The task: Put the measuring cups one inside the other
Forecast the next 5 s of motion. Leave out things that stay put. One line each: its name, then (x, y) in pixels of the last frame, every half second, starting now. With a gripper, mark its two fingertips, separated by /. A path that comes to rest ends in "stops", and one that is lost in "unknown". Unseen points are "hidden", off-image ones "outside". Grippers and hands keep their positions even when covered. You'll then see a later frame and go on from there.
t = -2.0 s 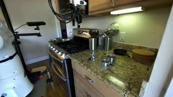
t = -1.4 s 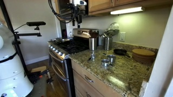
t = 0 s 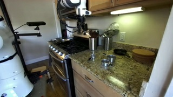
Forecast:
gripper: (85, 35)/(80, 33) (89, 39)/(84, 37) (93, 47)/(88, 45) (94, 53)/(90, 50) (96, 54)/(92, 51) (96, 55)/(92, 52) (96, 57)/(91, 54) (96, 57)/(91, 54) (95, 59)/(91, 56) (95, 59)/(92, 57) (95, 60)/(93, 57)

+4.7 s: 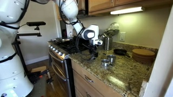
small steel measuring cup: (92, 57) (95, 55) (98, 55) (101, 55) (103, 57) (103, 58) (104, 59) (104, 61) stops
gripper: (95, 59)/(92, 57) (97, 59)/(94, 57) (102, 56)/(99, 55) (105, 58)/(102, 56) (107, 60)/(104, 58) (106, 60)/(104, 58) (106, 62)/(104, 59) (106, 63)/(104, 60) (107, 62)/(103, 58) (108, 62)/(104, 57) (110, 62)/(104, 58)

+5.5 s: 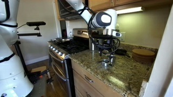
gripper: (110, 59)/(101, 56) (111, 58)/(100, 56) (112, 59)/(101, 58) (115, 63)/(104, 62) (119, 65)/(107, 65) (120, 64)/(110, 65) (120, 65)/(110, 66) (118, 66)/(112, 67) (120, 65)/(112, 66) (121, 63)/(111, 64) (118, 62)/(109, 64)

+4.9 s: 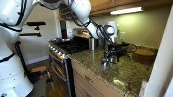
small steel measuring cup: (104, 62) (104, 62) (106, 62) (107, 62) (108, 62) (109, 62) (109, 61) (109, 61) (111, 61) (113, 59) (115, 57)
medium steel measuring cup: (105, 63) (106, 63) (108, 63) (109, 63) (110, 63) (111, 63) (111, 62) (112, 62) (113, 62) (115, 60) (116, 58)
gripper: (118, 62)/(109, 63) (116, 64)/(109, 65) (114, 66)/(110, 66) (114, 67)/(111, 67) (115, 68)/(111, 68) (115, 68)/(112, 68) (115, 68)/(112, 67) (116, 68)/(112, 67) (116, 67)/(113, 67) (118, 66)/(114, 66) (119, 64)/(116, 63)

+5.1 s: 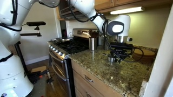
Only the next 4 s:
small steel measuring cup: (115, 56) (115, 54) (114, 53) (112, 52) (111, 53) (110, 54) (110, 56) (110, 57) (110, 57)
medium steel measuring cup: (117, 57) (116, 55) (115, 54) (113, 54) (112, 54) (111, 55) (111, 56) stops
gripper: (120, 63)/(116, 63) (120, 61)/(116, 60) (118, 59)/(115, 58) (116, 58)/(113, 57) (114, 58)/(111, 57) (113, 59)/(109, 58) (112, 59)/(109, 58) (114, 59)/(107, 57) (115, 58)/(106, 56)

